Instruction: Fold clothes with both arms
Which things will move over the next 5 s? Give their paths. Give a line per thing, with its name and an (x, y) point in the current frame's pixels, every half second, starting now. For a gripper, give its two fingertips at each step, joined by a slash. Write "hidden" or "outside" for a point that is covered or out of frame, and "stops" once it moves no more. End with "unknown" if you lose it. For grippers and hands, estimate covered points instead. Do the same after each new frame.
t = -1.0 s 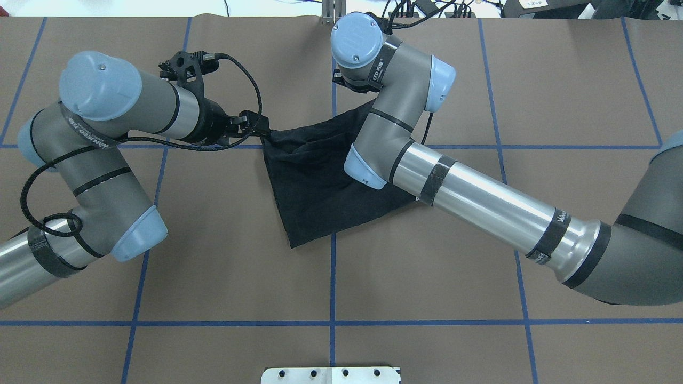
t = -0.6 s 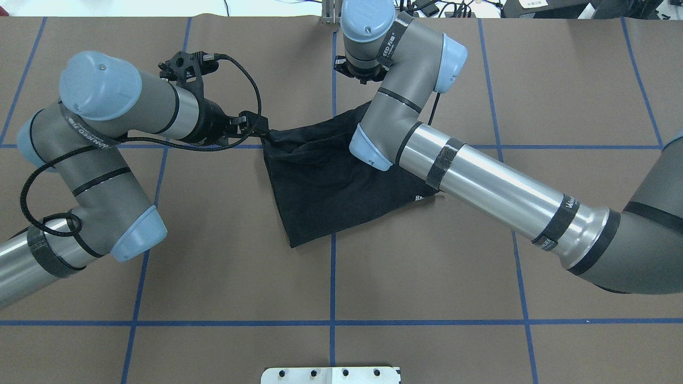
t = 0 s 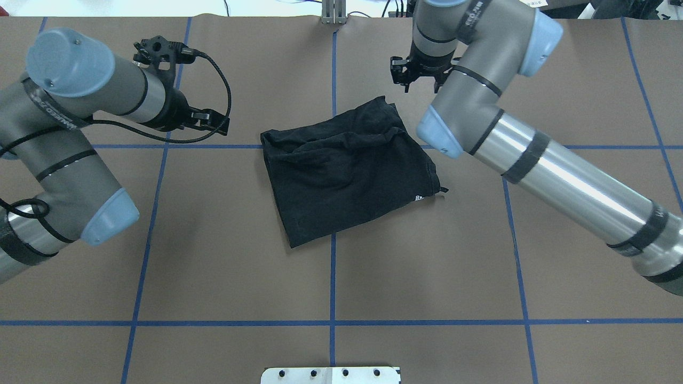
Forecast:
robot's left gripper: (186, 124)/(226, 130) (88, 95)/(128, 112) outside/(24, 119) outside outside outside outside outside outside outside outside
robot's right gripper: (409, 90)/(434, 91) (520, 112)/(563, 105) (653, 131)/outside outside outside outside outside outside outside stops

